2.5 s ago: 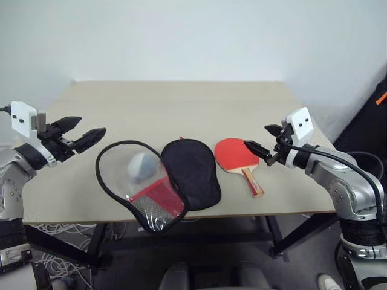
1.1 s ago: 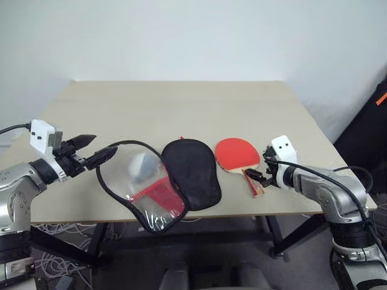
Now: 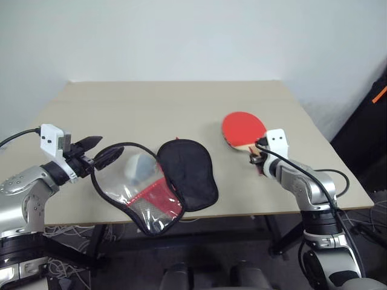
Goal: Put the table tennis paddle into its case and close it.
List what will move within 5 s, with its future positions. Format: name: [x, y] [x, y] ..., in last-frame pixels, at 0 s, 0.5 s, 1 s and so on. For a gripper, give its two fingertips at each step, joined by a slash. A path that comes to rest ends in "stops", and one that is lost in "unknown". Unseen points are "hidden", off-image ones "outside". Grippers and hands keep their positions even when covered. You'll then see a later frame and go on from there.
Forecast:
red table tennis paddle: [247, 138] [193, 148] [184, 167] [190, 163] [193, 161] stops
red and black paddle case: [157, 184] [158, 184] [164, 182] [166, 177] [167, 174] [166, 175] [166, 175] [166, 176] [167, 175] [179, 173] [191, 170]
white and blue plush zipper charm: [140, 168] [141, 167] [143, 167] [145, 164] [146, 163] [146, 163] [146, 163] [146, 163] [148, 163] [150, 164] [152, 165]
left gripper: [102, 137]/[124, 147] [103, 135]/[126, 146] [105, 136]/[127, 146] [105, 136]/[127, 146] [105, 136]/[126, 146] [100, 140]/[121, 150] [88, 149]/[108, 161] [94, 167]/[112, 178] [91, 174]/[109, 181] [129, 174]/[145, 182] [168, 175]/[181, 183]
right gripper: [255, 150]/[250, 153] [212, 161]/[206, 164] [200, 178]/[194, 181] [204, 174]/[198, 177] [206, 171]/[197, 174] [221, 160]/[204, 171] [250, 142]/[236, 161] [261, 143]/[250, 165] [265, 146]/[253, 167] [266, 145]/[253, 165] [268, 143]/[253, 163]

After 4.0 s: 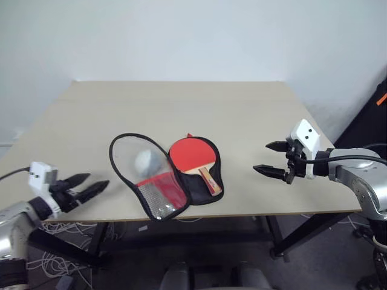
red table tennis paddle: [195, 161] [195, 161] [195, 161] [195, 161] [195, 162] [196, 163] [202, 163] [203, 163] [200, 164] [207, 164] [221, 177]
red and black paddle case: [167, 175] [179, 173] [191, 170] [196, 169] [197, 169] [198, 170] [203, 169] [204, 169] [201, 170] [207, 170] [224, 182]
white and blue plush zipper charm: [148, 163] [150, 164] [152, 165] [152, 165] [153, 165] [155, 166] [161, 165] [162, 165] [159, 166] [163, 165] [175, 166]
left gripper: [91, 174]/[109, 181] [129, 174]/[145, 182] [168, 175]/[181, 183] [185, 184]/[197, 190] [187, 192]/[196, 193] [189, 192]/[196, 194] [203, 184]/[207, 187] [209, 180]/[212, 182] [196, 189]/[199, 192] [205, 191]/[208, 193] [228, 205]/[231, 208]
right gripper: [265, 146]/[253, 167] [266, 145]/[253, 165] [268, 143]/[253, 163] [266, 143]/[251, 163] [264, 145]/[249, 163] [263, 146]/[247, 164] [260, 147]/[244, 164] [259, 145]/[242, 163] [258, 144]/[241, 161] [257, 143]/[240, 161] [260, 144]/[244, 162]

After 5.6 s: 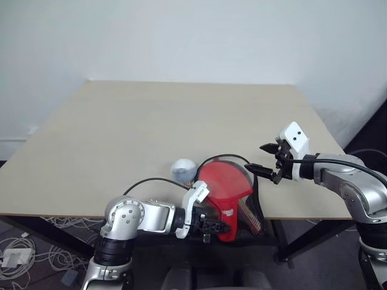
red table tennis paddle: [229, 192] [227, 194] [227, 194] [225, 193] [224, 193] stops
red and black paddle case: [230, 199] [228, 202] [227, 202] [225, 201] [225, 202] [224, 204] stops
white and blue plush zipper charm: [184, 171] [184, 172] [184, 171] [182, 170] [182, 170] [180, 170] [178, 170] [179, 172] [181, 173] [183, 180] [182, 178]
left gripper: [228, 226]/[231, 229] [224, 230]/[227, 233] [224, 228]/[227, 231] [221, 226]/[224, 228] [220, 225]/[224, 228] [211, 211]/[216, 216] [175, 154]/[186, 163] [172, 150]/[182, 155] [176, 161]/[186, 164] [186, 173]/[195, 177] [183, 172]/[192, 175]
right gripper: [259, 147]/[244, 166] [259, 147]/[244, 165] [256, 146]/[241, 164] [252, 146]/[237, 163] [250, 145]/[235, 163] [249, 146]/[235, 163] [245, 149]/[234, 161] [231, 158]/[225, 164] [218, 166]/[214, 170] [214, 171]/[210, 173] [214, 172]/[210, 175]

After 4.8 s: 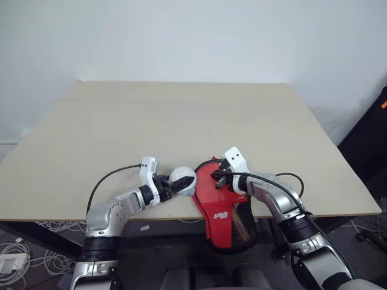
white and blue plush zipper charm: [183, 181] [181, 174] [178, 167] [179, 158] [189, 148] [201, 147] [212, 157] [218, 164] [219, 165] [217, 167] [216, 168]
left gripper: [186, 174]/[194, 178] [180, 168]/[188, 171] [178, 161]/[185, 163] [179, 152]/[185, 155] [189, 143]/[195, 145] [201, 142]/[208, 145] [210, 151]/[219, 157] [216, 156]/[226, 165] [217, 156]/[227, 166] [213, 153]/[223, 164] [201, 163]/[207, 170]
right gripper: [214, 172]/[210, 175] [214, 173]/[210, 176] [213, 173]/[209, 176] [210, 173]/[206, 176] [209, 173]/[205, 176] [208, 172]/[204, 175] [207, 173]/[204, 176] [209, 175]/[205, 178] [223, 180]/[219, 185] [239, 172]/[231, 188] [242, 154]/[231, 175]

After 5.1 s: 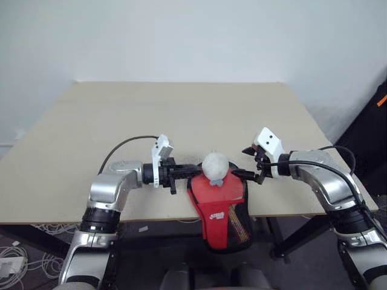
red table tennis paddle: [219, 195] [219, 195] [219, 195] [219, 195] [219, 195] [221, 195] [221, 195] [221, 195] [222, 195] [226, 200] [227, 202]
white and blue plush zipper charm: [215, 168] [212, 168] [210, 166] [208, 165] [210, 158] [214, 152] [216, 152] [226, 153] [248, 155] [263, 167] [267, 173]
left gripper: [198, 166]/[203, 172] [206, 186]/[210, 191] [204, 186]/[208, 190] [204, 185]/[208, 189] [204, 182]/[209, 186] [216, 175]/[220, 179] [219, 178]/[223, 182] [219, 178]/[223, 182] [220, 179]/[224, 182] [223, 179]/[227, 182] [224, 179]/[228, 183]
right gripper: [242, 151]/[231, 172] [224, 152]/[212, 169] [219, 155]/[210, 167] [215, 157]/[209, 165] [215, 155]/[211, 159] [219, 149]/[215, 153] [220, 149]/[217, 153] [231, 150]/[228, 154] [253, 151]/[250, 155] [269, 164]/[265, 168] [273, 170]/[270, 174]

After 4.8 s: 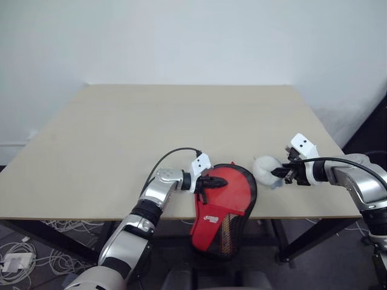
red table tennis paddle: [227, 202] [227, 202] [227, 203] [227, 204] [227, 205] [225, 208] [224, 210] stops
red and black paddle case: [223, 210] [223, 210] [223, 211] [223, 212] [223, 213] [222, 217] [221, 219] [218, 221] stops
white and blue plush zipper charm: [268, 172] [266, 176] [264, 179] [266, 202] [268, 229] [262, 255] [259, 261] [252, 270] [250, 270] [251, 265] [249, 269]
left gripper: [224, 179]/[228, 182] [224, 180]/[229, 184] [225, 181]/[229, 185] [225, 182]/[229, 187] [226, 184]/[230, 188] [228, 185]/[232, 189] [228, 186]/[232, 190] [229, 188]/[233, 191] [231, 191]/[235, 195] [235, 197]/[239, 201] [238, 201]/[241, 205]
right gripper: [274, 169]/[270, 173] [272, 173]/[268, 177] [270, 177]/[267, 181] [274, 197]/[270, 204] [278, 221]/[272, 230] [274, 250]/[268, 258] [270, 256]/[265, 264] [265, 268]/[260, 275] [263, 266]/[258, 273] [263, 260]/[258, 268] [262, 265]/[256, 272]

